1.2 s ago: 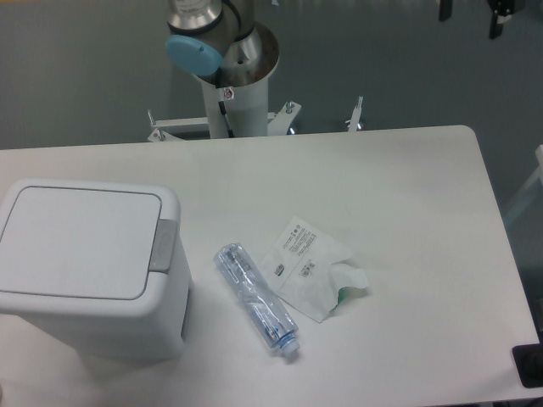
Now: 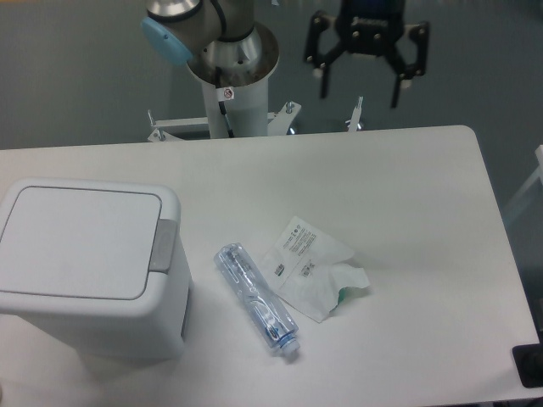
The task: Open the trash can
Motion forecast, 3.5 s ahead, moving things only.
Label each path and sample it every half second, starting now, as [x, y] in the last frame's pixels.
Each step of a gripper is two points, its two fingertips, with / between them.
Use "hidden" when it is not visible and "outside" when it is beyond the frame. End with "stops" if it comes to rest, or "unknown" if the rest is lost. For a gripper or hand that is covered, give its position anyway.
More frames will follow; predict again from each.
white trash can lid: [80, 242] [80, 242] [80, 242] [80, 242] [80, 242] [80, 242] [80, 242] [18, 209]
gripper: [392, 102]/[328, 93] [321, 163]/[251, 158] [269, 208]/[201, 202] [244, 237]/[178, 232] [235, 248]/[170, 244] [236, 254]/[172, 251] stops

